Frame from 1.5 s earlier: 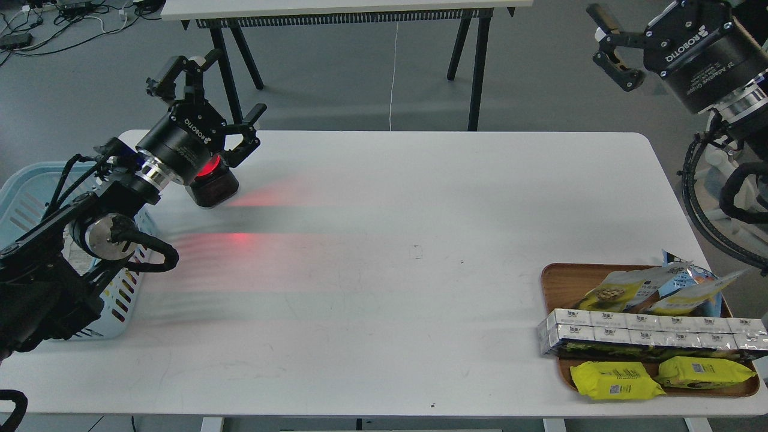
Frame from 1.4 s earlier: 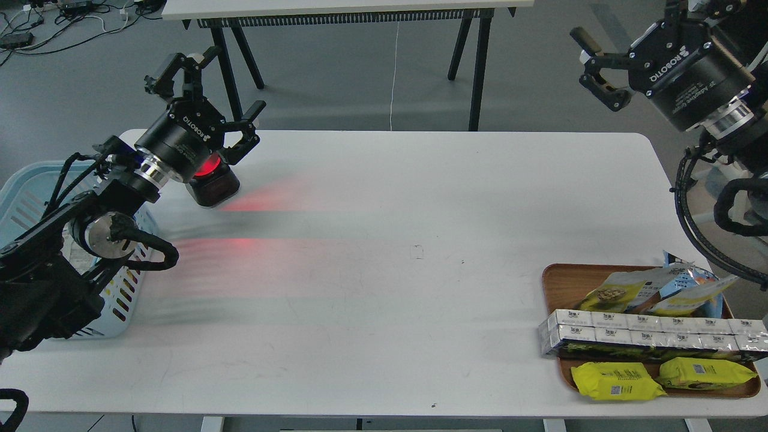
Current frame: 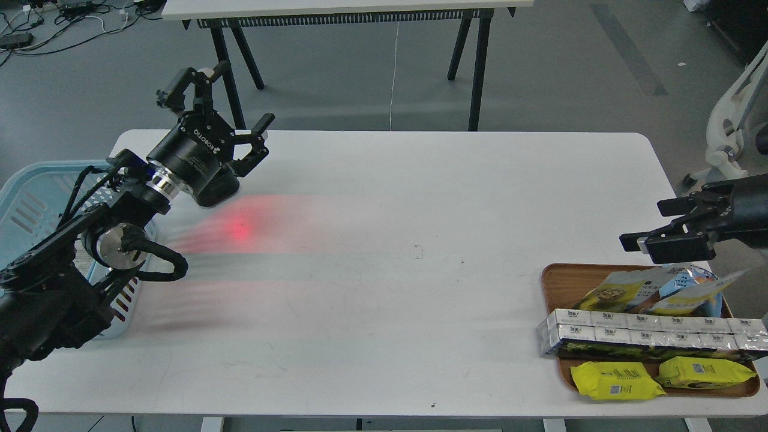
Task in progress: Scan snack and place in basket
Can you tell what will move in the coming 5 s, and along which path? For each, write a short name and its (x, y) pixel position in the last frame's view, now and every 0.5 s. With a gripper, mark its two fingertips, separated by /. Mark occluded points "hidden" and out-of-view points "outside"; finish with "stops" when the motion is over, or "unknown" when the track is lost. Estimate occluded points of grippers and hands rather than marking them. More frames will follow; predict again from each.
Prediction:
yellow and white snack pouch: (625, 293) (625, 293) (625, 293) (625, 293) (624, 293) (617, 286) (579, 252) (463, 225) (349, 265) (337, 284) (336, 286)
robot's left gripper: (238, 79)/(275, 127) (236, 91)/(273, 137) (236, 92)/(273, 139) (236, 95)/(273, 141) (237, 96)/(274, 142) (237, 96)/(274, 142) (241, 101)/(278, 147) (237, 101)/(274, 147) (236, 101)/(273, 146) (237, 103)/(274, 148) (213, 94)/(251, 138)
robot's right gripper: (622, 242)/(656, 207) (625, 257)/(652, 208) (632, 283)/(651, 230) (614, 302)/(626, 262) (623, 292)/(630, 271) (629, 284)/(629, 284) (612, 238)/(612, 238) (462, 209)/(462, 209) (352, 259)/(352, 258) (342, 300)/(347, 248) (355, 172)/(384, 140)

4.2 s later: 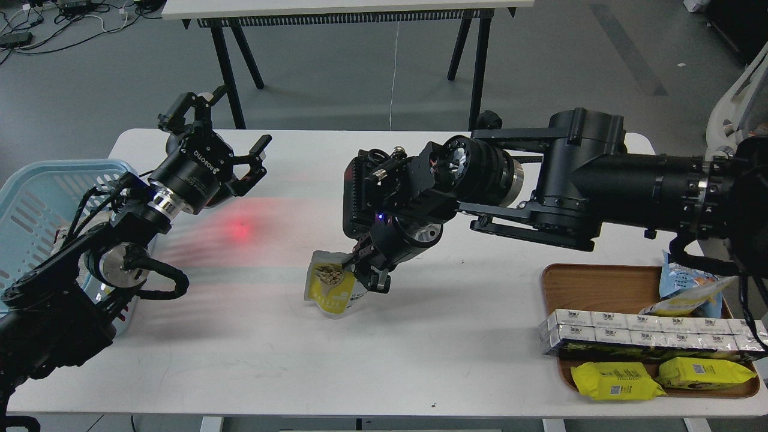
robot's left gripper: (236, 102)/(273, 147) (237, 104)/(273, 149) (187, 66)/(229, 113) outside/(172, 31) outside outside (518, 72)/(460, 57) (425, 293)/(398, 238) (383, 296)/(361, 248) (374, 293)/(352, 251) (349, 283)/(336, 259)
robot's right gripper: (347, 290)/(348, 250) (332, 262)/(345, 212) (420, 68)/(453, 69) outside outside outside/(593, 20) outside/(607, 46) (656, 7)/(618, 65) (644, 16)/(608, 73) (643, 16)/(606, 73) (642, 23)/(606, 80)

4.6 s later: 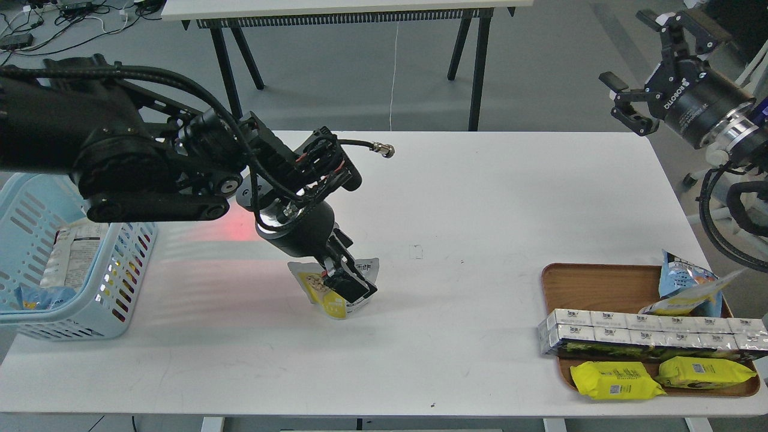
yellow and white snack pouch: (336, 286) (336, 286) (336, 286) (336, 286) (336, 286) (337, 287) (338, 292) (329, 249) (320, 206) (291, 163) (259, 137)
robot's left gripper: (368, 294)/(349, 254) (343, 281)/(331, 258) (346, 287)/(334, 263) (344, 286)/(333, 264) (343, 269)/(333, 246) (341, 284)/(336, 273) (341, 277)/(341, 277) (332, 263)/(332, 263) (317, 197)/(317, 197) (282, 135)/(282, 135) (247, 116)/(247, 116)
robot's right gripper: (644, 17)/(608, 74) (640, 26)/(604, 82) (648, 29)/(612, 86) (647, 31)/(611, 88) (646, 30)/(609, 87) (662, 33)/(624, 90) (663, 40)/(625, 96) (668, 44)/(630, 100) stops

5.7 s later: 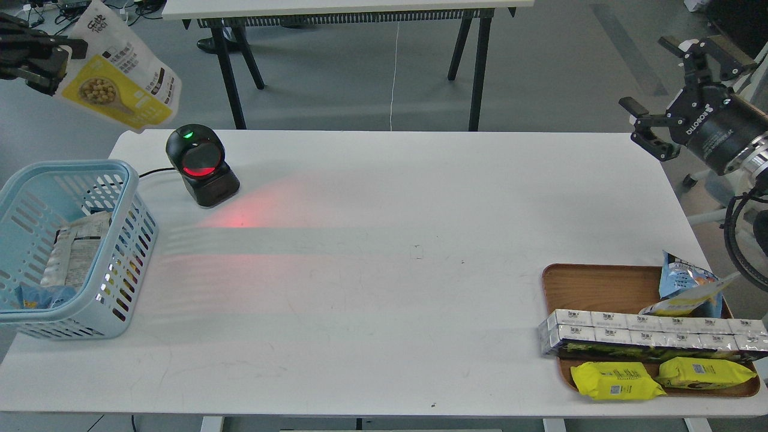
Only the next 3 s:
yellow and white snack pouch: (118, 73) (59, 118) (33, 167) (43, 201) (62, 226) (92, 222) (92, 222)
robot's left gripper: (78, 57)/(78, 57) outside outside outside (41, 206)/(34, 201) (100, 122)/(73, 98) outside
robot's right gripper: (665, 43)/(627, 99) (664, 47)/(626, 102) (663, 51)/(626, 106) (663, 55)/(626, 110) (663, 57)/(626, 112) (662, 63)/(625, 117) (671, 34)/(632, 91)

